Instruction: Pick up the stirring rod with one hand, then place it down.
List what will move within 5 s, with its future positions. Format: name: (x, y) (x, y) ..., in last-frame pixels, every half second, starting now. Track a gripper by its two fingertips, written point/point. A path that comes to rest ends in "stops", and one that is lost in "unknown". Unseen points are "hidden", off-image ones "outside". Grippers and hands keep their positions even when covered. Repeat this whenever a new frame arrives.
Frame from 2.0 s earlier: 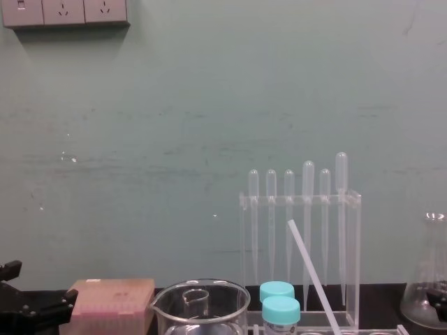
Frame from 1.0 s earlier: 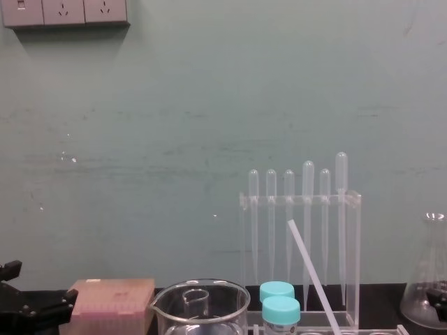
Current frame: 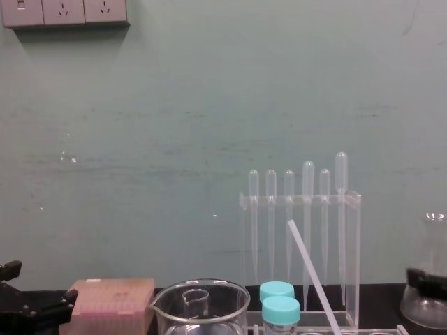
white stirring rod: (327, 307) (327, 307) (327, 307) (327, 307) (327, 307) (327, 307) (327, 303) (339, 274) (353, 174) (357, 135) (354, 140)
right gripper: (409, 277)/(446, 267) (335, 253)/(374, 243) (290, 264)/(327, 251) (275, 265)/(309, 250) (279, 262)/(307, 251) (289, 259)/(300, 254) (295, 252)/(302, 249) (313, 219)/(320, 216) (339, 116)/(346, 113) (345, 78)/(352, 75) (342, 83)/(349, 80)

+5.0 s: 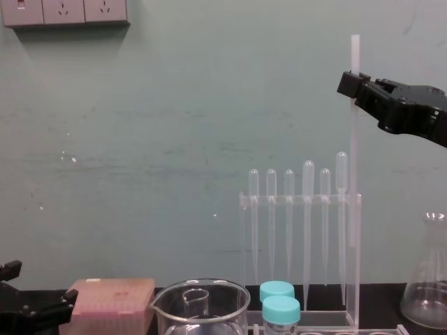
white stirring rod: (354, 140) (352, 150) (350, 156) (349, 158) (348, 161) (346, 178) (342, 216) (337, 245) (333, 263) (333, 278) (334, 291)
right gripper: (342, 83)/(349, 80) (338, 92)/(345, 89) (336, 99)/(343, 96) (335, 100)/(342, 97) (333, 103)/(340, 101) (330, 122)/(337, 119) (324, 159)/(331, 156) (318, 189)/(325, 187) (313, 208)/(320, 205) (312, 223)/(318, 221) (311, 238)/(318, 235)

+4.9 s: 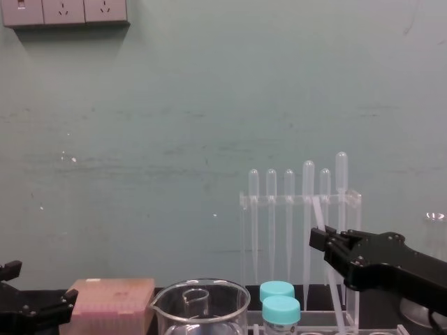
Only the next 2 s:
white stirring rod: (334, 290) (332, 296) (324, 305) (322, 308) (322, 308)
right gripper: (312, 237)/(318, 234) (309, 243)/(316, 239) (300, 245)/(320, 233) (299, 246)/(335, 227) (394, 255)/(425, 237)

